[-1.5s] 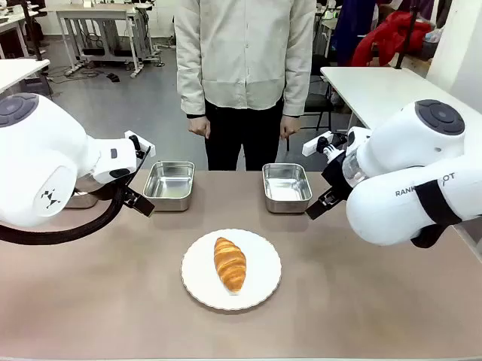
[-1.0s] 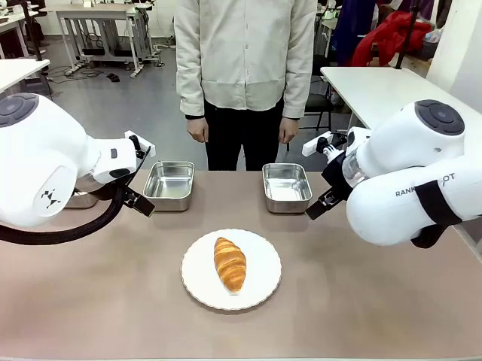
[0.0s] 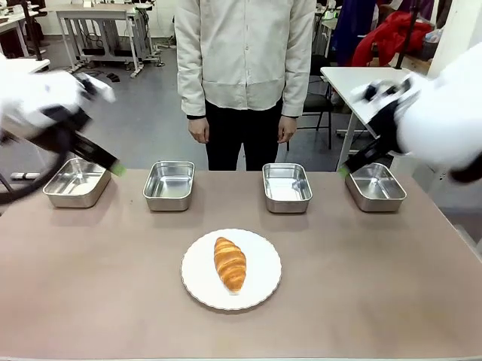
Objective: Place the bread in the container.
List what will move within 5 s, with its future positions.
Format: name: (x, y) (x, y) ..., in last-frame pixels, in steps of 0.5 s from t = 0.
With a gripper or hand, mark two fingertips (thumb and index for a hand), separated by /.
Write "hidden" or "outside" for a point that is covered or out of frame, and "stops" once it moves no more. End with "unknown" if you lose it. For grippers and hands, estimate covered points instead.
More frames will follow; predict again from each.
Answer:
robot's left gripper: (124, 175)/(100, 160) (15, 161)/(12, 145) (27, 153)/(21, 137) outside outside outside stops
robot's right gripper: (368, 157)/(343, 171) (413, 131)/(398, 139) (416, 128)/(399, 138) (468, 84)/(457, 91) (480, 84)/(476, 88) outside/(480, 86) stops

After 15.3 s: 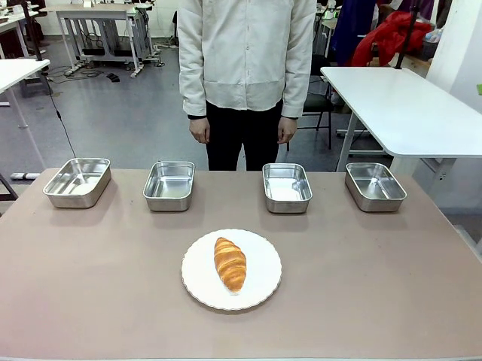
hand on the left: (209, 141)/(206, 143) (209, 141)/(206, 144) (209, 141)/(206, 144) (209, 141)/(206, 144) (209, 141)/(206, 144) (209, 141)/(206, 144) (208, 140)/(205, 143) (208, 140)/(205, 142) (209, 138)/(206, 140) (212, 136)/(210, 138) (220, 135)/(218, 137)
hand on the right: (279, 141)/(282, 143) (279, 141)/(282, 144) (279, 141)/(282, 144) (279, 141)/(282, 144) (279, 141)/(282, 144) (279, 141)/(282, 144) (279, 142)/(282, 145) (281, 145)/(284, 150) (277, 149)/(282, 159) (273, 149)/(278, 163) (276, 148)/(278, 163)

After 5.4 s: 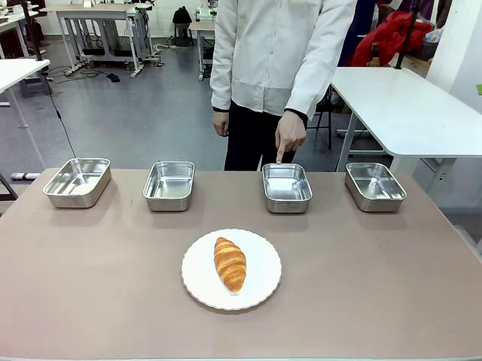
hand on the left: (226, 135)/(224, 136) (207, 137)/(204, 139) (194, 140)/(192, 142) (195, 139)/(192, 142) stops
robot's right gripper: outside/(480, 88) (452, 56)/(442, 59) (370, 81)/(348, 90) (295, 162)/(262, 167) (288, 185)/(253, 188) (285, 183)/(250, 187) (256, 221)/(218, 225) (245, 241)/(207, 247) (246, 250)/(209, 256) (248, 257)/(212, 263) (244, 264)/(215, 269)

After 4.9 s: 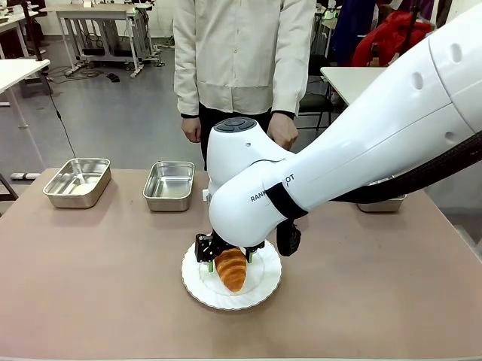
golden croissant: (230, 264) (233, 264) (233, 263) (237, 244) (256, 197) (275, 163) (280, 167) (283, 175) (283, 181) (284, 188) (284, 192)
robot's right gripper: (245, 263)/(213, 269) (242, 263)/(219, 268) (241, 263)/(220, 267) (242, 257)/(221, 261) (265, 193)/(244, 195) (287, 159)/(268, 161) (285, 171)/(267, 173) (294, 172)/(269, 175) (299, 170)/(269, 173) stops

